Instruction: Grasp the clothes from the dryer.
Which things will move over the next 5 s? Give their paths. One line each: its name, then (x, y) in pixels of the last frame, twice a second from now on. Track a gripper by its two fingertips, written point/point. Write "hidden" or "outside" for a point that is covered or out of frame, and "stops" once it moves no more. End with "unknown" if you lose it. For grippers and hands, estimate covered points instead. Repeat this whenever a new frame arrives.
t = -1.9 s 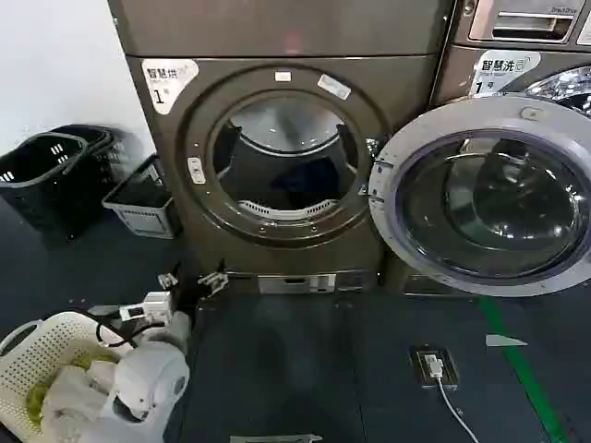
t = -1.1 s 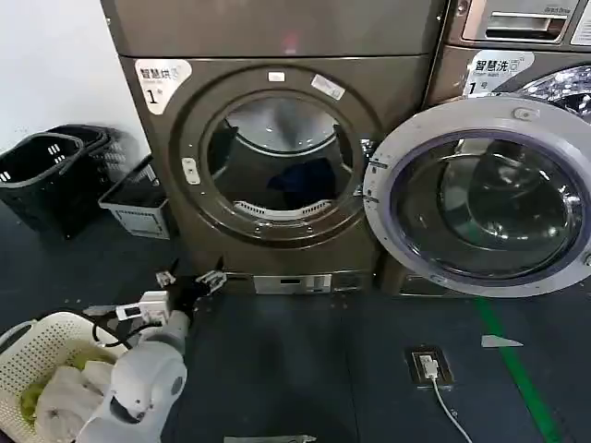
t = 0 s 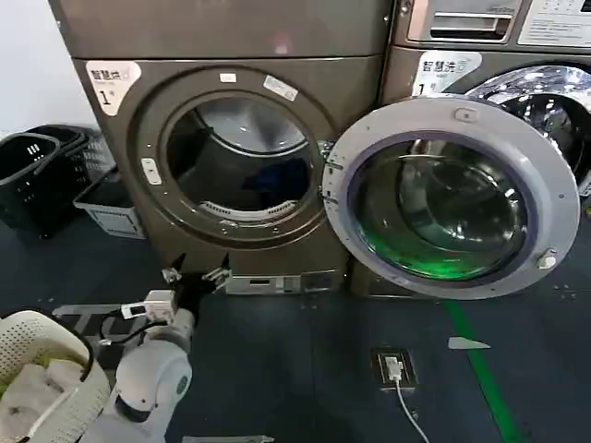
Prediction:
dark blue garment: (279, 182) (279, 182) (278, 182) (278, 186) (277, 192) (276, 201) (276, 210) (277, 219) (278, 229) (278, 242) (277, 258)
robot's left gripper: (195, 249)/(229, 250) (197, 245)/(230, 246) (199, 242)/(233, 243) (202, 241)/(235, 242) (204, 239)/(237, 240) stops

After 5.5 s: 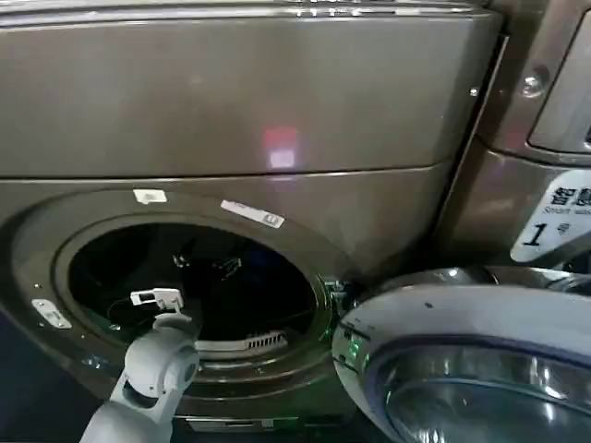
robot's left gripper: (205, 233)/(238, 234) (213, 225)/(245, 226) (223, 202)/(253, 204) (232, 183)/(261, 185) (242, 170)/(269, 173) (263, 170)/(287, 177) (289, 192)/(306, 209) (291, 219)/(299, 241) (278, 239)/(278, 262) (270, 255)/(268, 278) (270, 272)/(270, 272)

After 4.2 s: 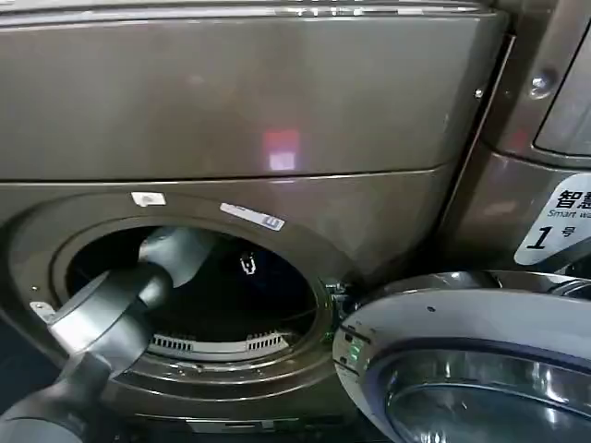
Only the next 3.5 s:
dark blue garment: (276, 275) (276, 276) (276, 278) (274, 274) (262, 260) (259, 253) hidden hidden
robot's left gripper: (272, 246)/(271, 269) (270, 260)/(269, 281) (269, 273)/(269, 273) (273, 271)/(273, 271) (293, 246)/(293, 246) (289, 211)/(289, 211) (268, 171)/(268, 171) (242, 157)/(242, 157)

